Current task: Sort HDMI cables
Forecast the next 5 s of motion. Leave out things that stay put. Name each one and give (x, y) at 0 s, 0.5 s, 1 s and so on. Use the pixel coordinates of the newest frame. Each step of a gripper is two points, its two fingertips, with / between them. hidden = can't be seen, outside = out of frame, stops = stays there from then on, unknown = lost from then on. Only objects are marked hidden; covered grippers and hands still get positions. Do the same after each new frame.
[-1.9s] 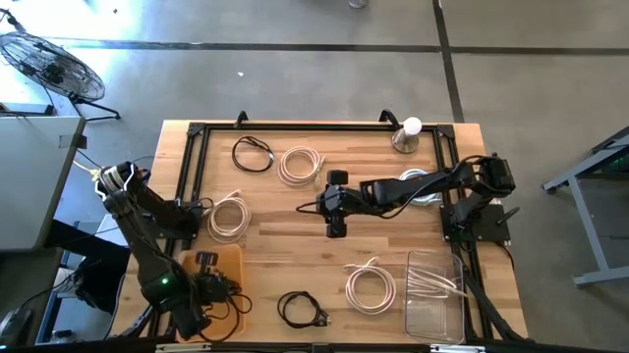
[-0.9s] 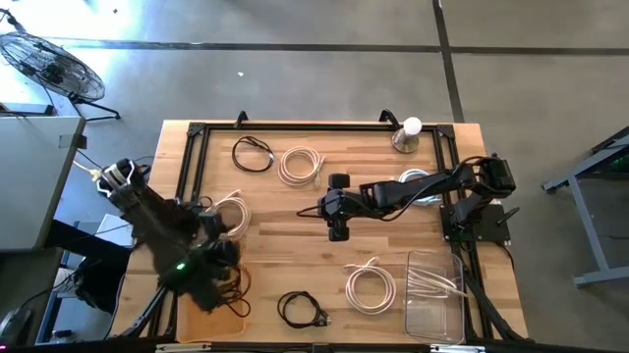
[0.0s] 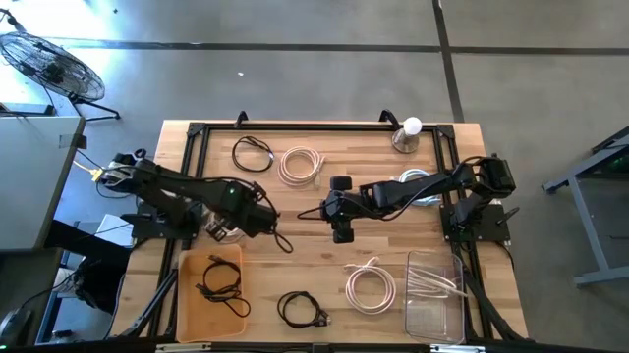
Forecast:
coiled white cable: (229, 218) (229, 218) (229, 218) (229, 218) (229, 218) (229, 218) (231, 219) (235, 223) (240, 228) (246, 231) (259, 229)
robot's left gripper: (245, 208)/(237, 215) (238, 205)/(230, 212) (250, 210)/(242, 216) (250, 213)/(242, 219) (247, 213)/(239, 219) (247, 214)/(239, 220) (250, 215)/(242, 221) (251, 221)/(245, 227) (259, 218)/(255, 224) (259, 217)/(258, 219) (274, 214)/(273, 215)

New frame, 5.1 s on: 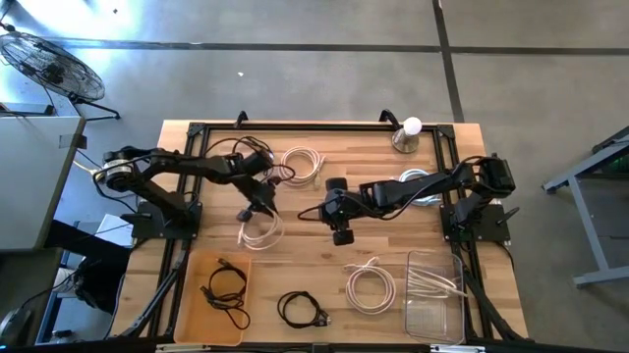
coiled white cable: (261, 228) (267, 227) (267, 227) (267, 227) (269, 227) (273, 227) (280, 226) (283, 223) (283, 219) stops
robot's left gripper: (278, 215)/(276, 217) (289, 215)/(287, 217) (289, 215)/(288, 216) (289, 215)/(288, 216) (289, 215)/(288, 216) (295, 211)/(293, 213) (300, 211)/(299, 213) (303, 208)/(302, 210) (306, 202)/(305, 205) (304, 205)/(302, 208) (308, 198)/(306, 202)
robot's right gripper: (322, 219)/(321, 209) (313, 219)/(311, 211) (295, 225)/(293, 218) (293, 237)/(290, 231) (288, 233)/(284, 219) (288, 233)/(284, 216) (288, 227)/(284, 209) (289, 219)/(287, 209) (291, 211)/(291, 209) stops

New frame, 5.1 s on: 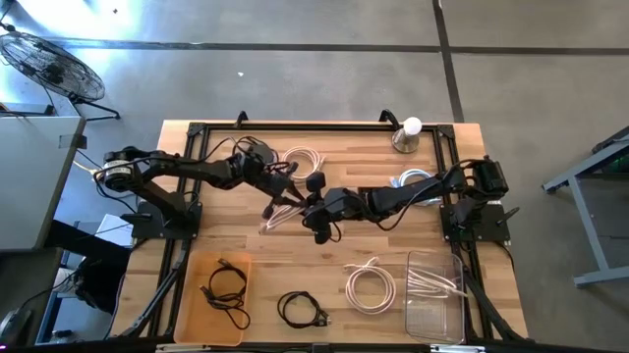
coiled white cable: (283, 216) (285, 216) (285, 216) (285, 216) (288, 218) (298, 222) (319, 224) (362, 245) (396, 300) (409, 335) (420, 321)
robot's left gripper: (308, 200)/(306, 203) (309, 196)/(307, 200) (309, 199)/(308, 202) (309, 198)/(307, 202) (311, 191)/(306, 206) (312, 192)/(306, 208) (313, 190)/(307, 206) (305, 200)/(296, 217) (288, 220)/(278, 236) stops
robot's right gripper: (293, 211)/(292, 209) (294, 211)/(294, 209) (295, 213)/(294, 211) (295, 212)/(294, 210) (295, 213)/(294, 211) (300, 211)/(300, 209) (322, 218)/(322, 216) (373, 226)/(373, 223) (406, 301)/(405, 298) (414, 331)/(414, 328) (427, 309)/(427, 306)

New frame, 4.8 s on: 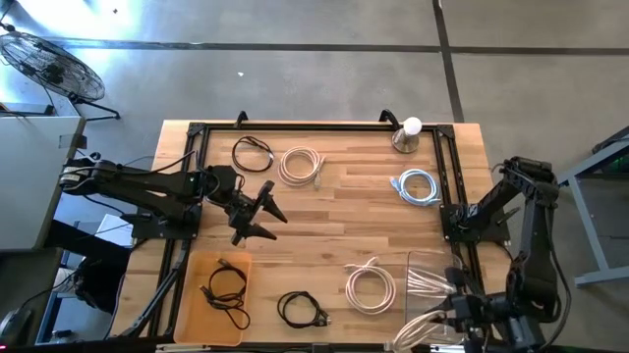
coiled white cable: (418, 330) (423, 308) (426, 299) (420, 291) (417, 285) (414, 284) (413, 283) (408, 285) stops
coiled white cable: (371, 287) (371, 287) (371, 287) (366, 286) (359, 282) stops
clear plastic bin: (434, 296) (434, 296) (434, 295) (427, 290) (420, 285) (417, 283) (416, 282) (414, 278) stops
bundled white cable: (433, 283) (433, 283) (433, 282) (427, 273) (424, 267) (423, 264) (422, 262) (419, 259) stops
robot's left gripper: (288, 222)/(278, 238) (287, 223)/(277, 238) (288, 223)/(277, 238) (287, 223)/(277, 239) (284, 229)/(272, 244) (281, 238)/(268, 253) (279, 246)/(265, 260) (278, 249)/(264, 262) stops
robot's right gripper: (426, 319)/(425, 316) (429, 299)/(429, 296) (440, 290)/(441, 288) (435, 279)/(436, 276) (434, 267)/(435, 265) (432, 265)/(433, 263) (424, 266)/(430, 254) (420, 265)/(426, 252) (407, 270)/(411, 254) (375, 264)/(378, 247) (361, 255)/(361, 240)

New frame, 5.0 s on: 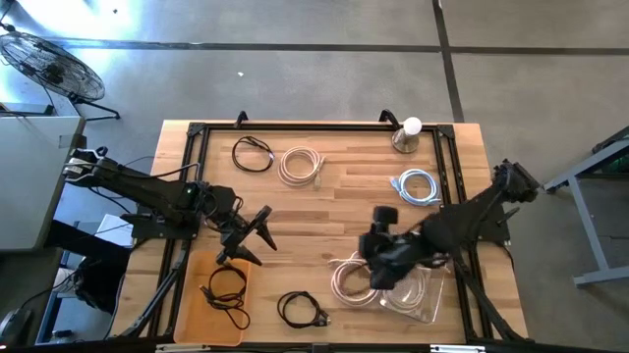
robot's left gripper: (277, 251)/(263, 265) (279, 246)/(266, 260) (282, 236)/(271, 252) (282, 236)/(271, 252) (281, 236)/(270, 252) (281, 237)/(270, 252) (281, 237)/(270, 252) (280, 237)/(269, 252) (279, 237)/(268, 252) (279, 239)/(267, 255) (276, 246)/(264, 261)
robot's right gripper: (361, 255)/(361, 240) (352, 258)/(351, 247) (347, 265)/(346, 255) (346, 272)/(345, 262) (351, 269)/(349, 259) (349, 267)/(348, 260) (347, 261)/(347, 261) (345, 255)/(345, 255) (346, 257)/(346, 257) (344, 264)/(343, 252) (342, 273)/(339, 259)

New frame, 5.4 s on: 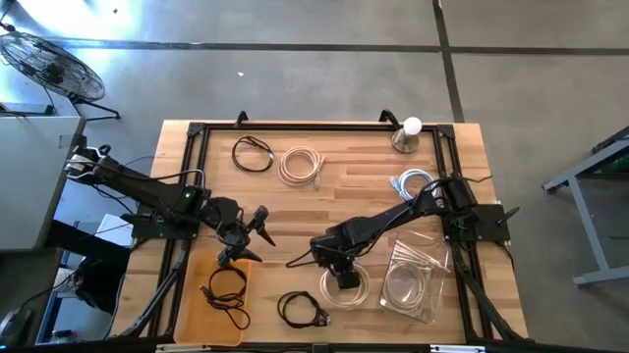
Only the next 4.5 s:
coiled white cable: (345, 282) (345, 270) (364, 273) (385, 291) (397, 291) (404, 292) (410, 294) stops
robot's right gripper: (337, 269)/(337, 266) (341, 250)/(340, 248) (360, 252)/(360, 249) (390, 274)/(390, 270) (403, 269)/(404, 266) (409, 260)/(409, 257) (424, 256)/(425, 253) (423, 268)/(424, 265) (412, 272)/(415, 265) (415, 277)/(419, 266)

